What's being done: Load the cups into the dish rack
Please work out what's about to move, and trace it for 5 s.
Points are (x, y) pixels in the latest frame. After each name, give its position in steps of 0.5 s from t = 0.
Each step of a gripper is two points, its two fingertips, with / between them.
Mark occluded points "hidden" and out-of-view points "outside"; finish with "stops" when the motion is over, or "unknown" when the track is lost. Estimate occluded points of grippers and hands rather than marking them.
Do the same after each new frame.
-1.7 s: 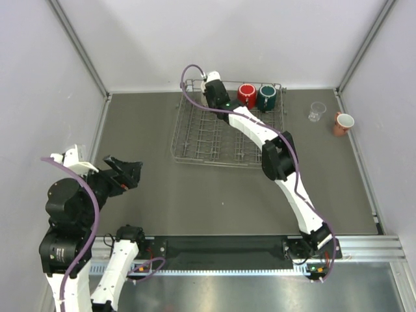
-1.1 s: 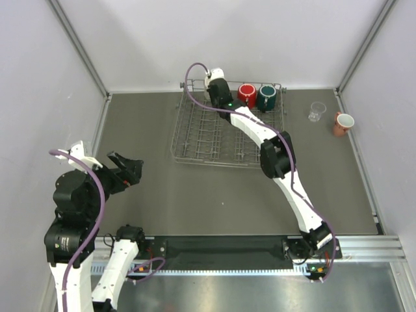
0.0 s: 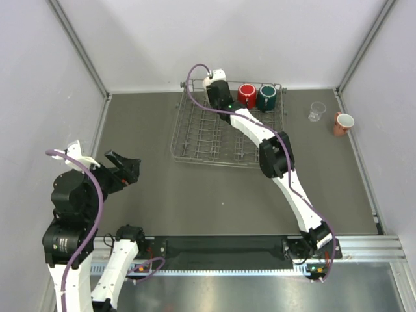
salmon pink mug: (343, 124) (343, 124) (343, 124) hidden (343, 124) (343, 124) (343, 124) (342, 124) (337, 124) (325, 114) (272, 98)
robot's left gripper: (117, 168)/(138, 159) (117, 167)/(138, 159) (114, 160)/(135, 153) (133, 160)/(152, 154) (136, 159)/(155, 155) (139, 157)/(157, 151) (138, 157)/(157, 151) (138, 155)/(157, 149) (138, 155)/(157, 148) (149, 146)/(164, 138) (175, 138)/(179, 122)
robot's right gripper: (214, 99)/(221, 97) (213, 96)/(226, 93) (225, 73)/(243, 70) (301, 60)/(320, 64) (355, 88)/(370, 96) (351, 108)/(363, 116) (345, 120)/(353, 126) (342, 124)/(350, 131) (344, 129)/(346, 131) (341, 129)/(341, 129) (279, 92)/(279, 92)

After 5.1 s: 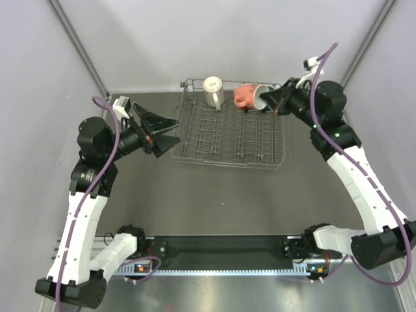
salmon pink mug: (252, 97) (225, 126) (218, 129) (214, 131) (215, 133) (213, 126) (205, 123) hidden hidden hidden hidden
robot's left gripper: (179, 138)/(180, 122) (200, 157)/(197, 136) (214, 153)/(211, 135) (221, 146)/(218, 136) (221, 144)/(220, 142) (220, 138)/(221, 137) (203, 137)/(205, 136) (205, 132)/(208, 132) (203, 126)/(205, 126) (201, 116)/(203, 116) (202, 114)/(204, 114)
robot's right gripper: (262, 95)/(262, 95) (237, 119)/(237, 119) (226, 122)/(226, 122) (224, 125)/(224, 125) (225, 125)/(225, 125) (244, 135)/(253, 132) (274, 159)/(287, 160) (303, 167)/(316, 171) (325, 166)/(338, 172) (339, 167)/(349, 175) (336, 167)/(346, 176)

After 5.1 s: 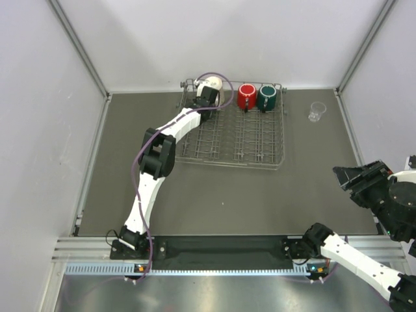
robot's left gripper: (202, 114)/(204, 114) (200, 113)/(203, 113) (198, 112)/(204, 111) (196, 108)/(202, 106) (197, 146)/(206, 145) (167, 179)/(177, 179) (150, 198)/(162, 200) (150, 196)/(162, 196) (160, 188)/(174, 187) (171, 175)/(186, 175) (169, 175)/(184, 176)
robot's right gripper: (336, 167)/(346, 176) (334, 167)/(345, 177) (334, 167)/(346, 177) (326, 168)/(344, 176) (304, 172)/(324, 177) (286, 138)/(307, 144) (316, 100)/(333, 108) (319, 98)/(335, 106) (316, 105)/(330, 113) (320, 106)/(331, 112) (318, 113)/(325, 117)

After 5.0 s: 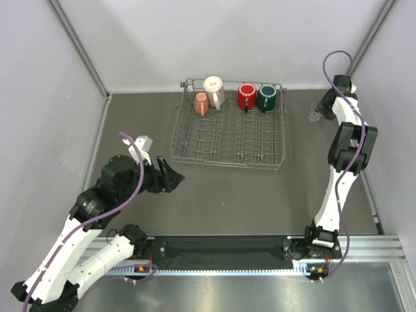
clear glass: (317, 112) (313, 108) (304, 89) (290, 93) (282, 104) (276, 106) (270, 110) (263, 115) (251, 115) (237, 111) (234, 112)
robot's left gripper: (169, 176)/(183, 176) (169, 177)/(184, 177) (183, 152)/(200, 153) (212, 129)/(223, 118) (237, 114)/(234, 90) (262, 117)/(258, 92) (265, 112)/(261, 91) (265, 112)/(263, 97) (241, 109)/(241, 96) (228, 103)/(236, 98) (230, 103)/(242, 104)
robot's right gripper: (318, 113)/(324, 117) (320, 111)/(320, 111) (309, 92)/(309, 93) (298, 98)/(298, 98) (292, 101)/(292, 101) (285, 99)/(286, 99) (277, 105)/(277, 105) (275, 107)/(275, 107) (271, 125)/(284, 120) (299, 146)/(314, 149) (306, 162)/(322, 168)

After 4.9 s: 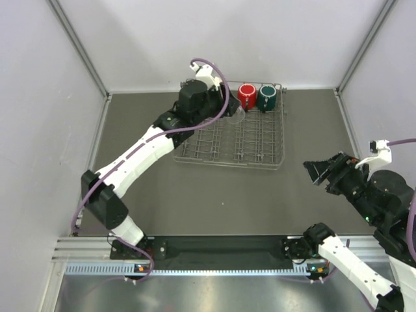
clear glass: (234, 112) hidden hidden hidden hidden hidden hidden hidden (257, 111) stops
robot's left gripper: (227, 103)/(239, 103) (242, 108)/(253, 111) (250, 102)/(262, 104) (249, 106)/(261, 108) (250, 108)/(261, 109) (249, 107)/(260, 108) (249, 107)/(260, 108) (247, 108)/(262, 109) (248, 97)/(265, 98) (221, 88)/(239, 84) (181, 134)/(196, 130)
robot's right gripper: (306, 161)/(322, 167) (307, 166)/(322, 173) (322, 170)/(337, 178) (327, 175)/(342, 184) (329, 178)/(345, 187) (330, 178)/(345, 187) (328, 179)/(344, 188) (327, 179)/(343, 188) (325, 179)/(342, 189) (297, 172)/(322, 179) (278, 170)/(302, 175)

